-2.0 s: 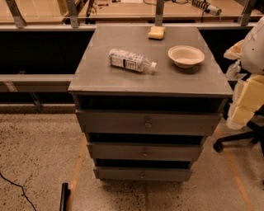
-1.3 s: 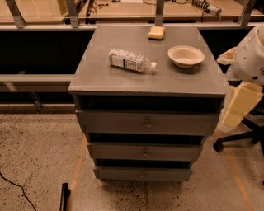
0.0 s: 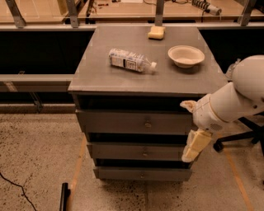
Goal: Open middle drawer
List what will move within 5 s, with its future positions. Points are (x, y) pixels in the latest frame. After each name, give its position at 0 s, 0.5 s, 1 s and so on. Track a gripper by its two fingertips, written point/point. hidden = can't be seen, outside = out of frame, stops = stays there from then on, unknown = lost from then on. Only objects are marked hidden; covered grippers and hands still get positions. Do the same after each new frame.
robot gripper: (181, 104)/(186, 160) (180, 116)/(186, 170) (177, 122)/(184, 174) (172, 127)/(177, 177) (168, 134)/(172, 181) (167, 139)/(171, 184) (165, 141)/(169, 183) (164, 141)/(169, 181) (164, 140)/(168, 178) (163, 142)/(165, 172) (164, 147)/(163, 165)

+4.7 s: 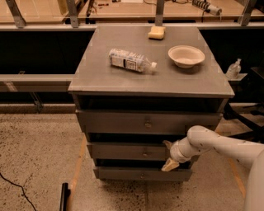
gray middle drawer with knob: (145, 149) (145, 153) stops
robot gripper: (163, 142)/(163, 170) (164, 149)/(163, 163) (164, 152)/(163, 161) (164, 152)/(163, 161) (163, 152)/(163, 161) (164, 152)/(165, 176) (166, 149)/(168, 194) (166, 148)/(167, 192) (165, 148)/(166, 190) (165, 149)/(166, 187) (163, 151)/(164, 184)

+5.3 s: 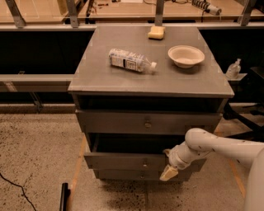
robot gripper: (163, 151)/(162, 179) (163, 155)/(161, 172) (163, 156)/(161, 169) (163, 156)/(161, 169) (163, 156)/(161, 169) (163, 156)/(162, 177) (163, 155)/(162, 184) (161, 169)/(161, 178) (160, 169)/(161, 171) (160, 162)/(161, 164) (161, 155)/(161, 157)

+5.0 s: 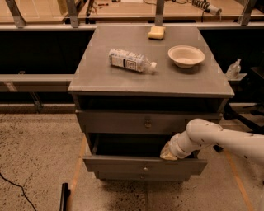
robot gripper: (161, 155)/(161, 157) (161, 154)/(162, 156) (161, 153)/(161, 156) (159, 152)/(159, 155) (157, 151)/(157, 154) (156, 152)/(156, 155) stops

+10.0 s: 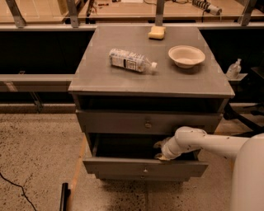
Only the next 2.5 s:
robot gripper: (154, 146)/(155, 157) (155, 139)/(156, 160) (155, 143)/(158, 164) (161, 145)/(162, 160) (167, 148)/(167, 156) (170, 149)/(170, 153)

